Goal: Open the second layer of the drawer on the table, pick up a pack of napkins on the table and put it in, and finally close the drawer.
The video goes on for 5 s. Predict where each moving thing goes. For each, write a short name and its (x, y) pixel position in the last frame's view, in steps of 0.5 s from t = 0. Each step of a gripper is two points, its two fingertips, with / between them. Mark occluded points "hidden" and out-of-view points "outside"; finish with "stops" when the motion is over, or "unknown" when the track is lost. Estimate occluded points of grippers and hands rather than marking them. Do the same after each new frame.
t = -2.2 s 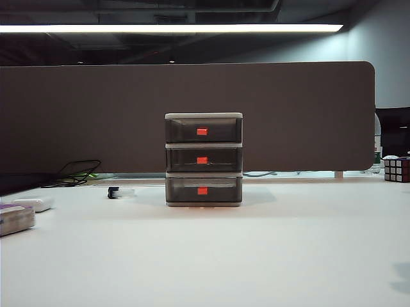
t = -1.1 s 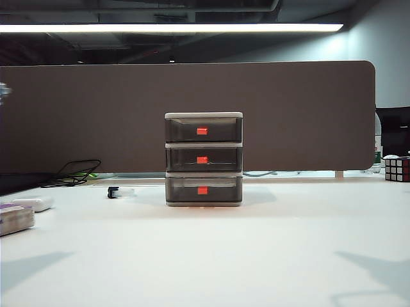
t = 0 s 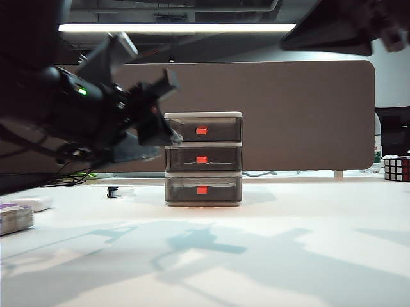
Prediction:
robot's left gripper: (159, 149)/(177, 139) (188, 141)/(206, 135) (184, 161)/(202, 159) (197, 157)/(215, 155) (193, 162)/(211, 161) (196, 160)/(213, 158) (199, 165)/(211, 163) (205, 163)/(206, 163) (194, 173)/(214, 171) (194, 172)/(211, 171) (198, 162)/(216, 161)
robot's right gripper: (285, 43)/(285, 43) (249, 92)/(249, 92) (241, 98)/(241, 98) (237, 106)/(237, 106) (236, 109)/(236, 109) (236, 110)/(236, 110) stops

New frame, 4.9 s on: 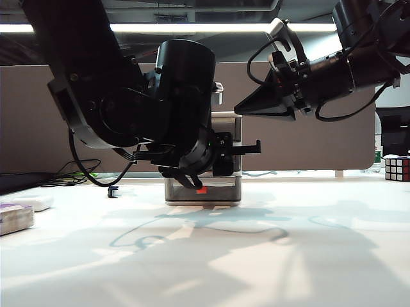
robot's left gripper: (199, 162)/(217, 161) (192, 159)/(211, 158) (194, 156)/(210, 155) (200, 155)/(201, 155) (189, 162)/(215, 162) (193, 161)/(215, 160) (190, 158)/(211, 156) (192, 156)/(213, 154) (193, 154)/(213, 152) (198, 158)/(218, 156) (203, 158)/(210, 157)

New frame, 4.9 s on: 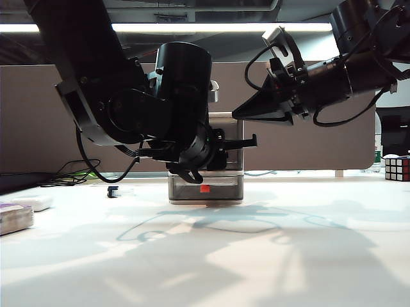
translucent second drawer with red handle: (206, 159) (207, 159) (207, 159) (208, 159) (212, 159) (212, 159) (213, 159) (214, 159) (216, 158) (214, 158) (208, 160)
small three-drawer cabinet: (206, 159) (207, 159) (207, 159) (208, 159) (212, 159) (212, 159) (213, 158) (214, 158) (216, 158) (214, 158) (208, 159)
robot's left gripper: (203, 158)/(211, 157) (206, 158)/(208, 158) (207, 159)/(209, 159) (209, 160)/(211, 160) (209, 165)/(211, 165) (202, 164)/(216, 162) (211, 163)/(225, 161) (209, 157)/(223, 155) (212, 158)/(224, 157) (216, 158)/(218, 158) (206, 161)/(208, 161)
robot's right gripper: (235, 117)/(235, 117) (235, 115)/(235, 115) (226, 122)/(226, 122) (223, 124)/(223, 124) (224, 124)/(224, 124) (224, 124)/(224, 124) (224, 124)/(224, 124) (224, 124)/(224, 124) (223, 123)/(223, 123) (223, 123)/(223, 123) (219, 123)/(219, 123)

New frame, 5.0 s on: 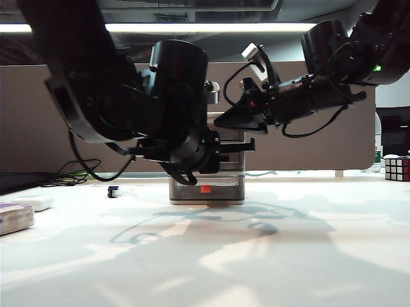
translucent second drawer with red handle: (207, 160) (198, 162) (189, 164) stops
robot's left gripper: (205, 161)/(207, 161) (194, 166)/(196, 166) (189, 167)/(191, 167) (145, 147)/(180, 147) (5, 161)/(37, 173) outside outside/(9, 194) outside/(27, 206) outside/(10, 204) outside/(18, 231) outside/(23, 223)
robot's right gripper: (217, 123)/(217, 123) (215, 123)/(215, 123) (215, 123)/(215, 123) (215, 124)/(215, 124) (212, 125)/(212, 125) (209, 122)/(209, 122) (208, 121)/(208, 121) (207, 123)/(207, 123) stops

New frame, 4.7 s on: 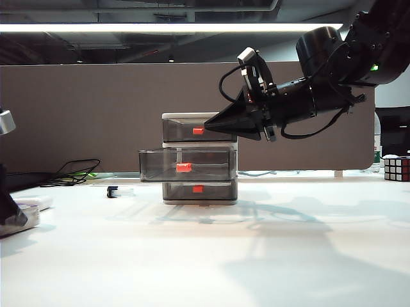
purple and white napkin pack: (13, 220) (14, 221) (15, 221) (15, 221) (15, 222) (17, 222) (19, 217) (74, 133) (142, 104) (190, 138) (194, 152)
robot's left gripper: outside/(21, 226) outside/(28, 220) outside/(33, 224) outside/(32, 225) (3, 213)/(36, 217) (4, 219)/(36, 224) (5, 219)/(31, 224) (66, 132)/(90, 136) (160, 113)/(182, 114) (189, 135)/(211, 138) (186, 135)/(213, 139)
robot's right gripper: (207, 125)/(207, 125) (207, 125)/(207, 125) (207, 125)/(207, 125) (207, 125)/(207, 125) (207, 125)/(207, 125) (207, 125)/(207, 125) (207, 125)/(207, 125) (207, 126)/(207, 126) (208, 122)/(208, 122) (213, 111)/(213, 111) (213, 110)/(213, 110)

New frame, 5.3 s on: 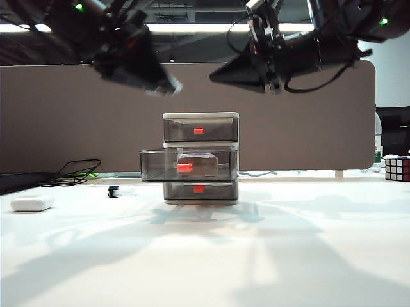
purple and white napkin pack: (198, 164) (198, 164) (200, 162) (202, 159) stops
translucent second drawer with red handle: (188, 164) (188, 163) (192, 162) (197, 160) stops
robot's left gripper: (166, 92)/(174, 90) (173, 177)/(173, 176) (182, 163)/(183, 163) (187, 164)/(188, 164) (186, 159)/(187, 160) (181, 157)/(183, 157) (113, 91)/(114, 92) outside outside outside outside
robot's right gripper: (214, 79)/(214, 79) (200, 93)/(200, 93) (200, 111)/(200, 111) (201, 116)/(201, 116) (201, 117)/(201, 117) (203, 119)/(203, 119) (227, 50)/(227, 50) outside (397, 59)/(397, 59) outside outside

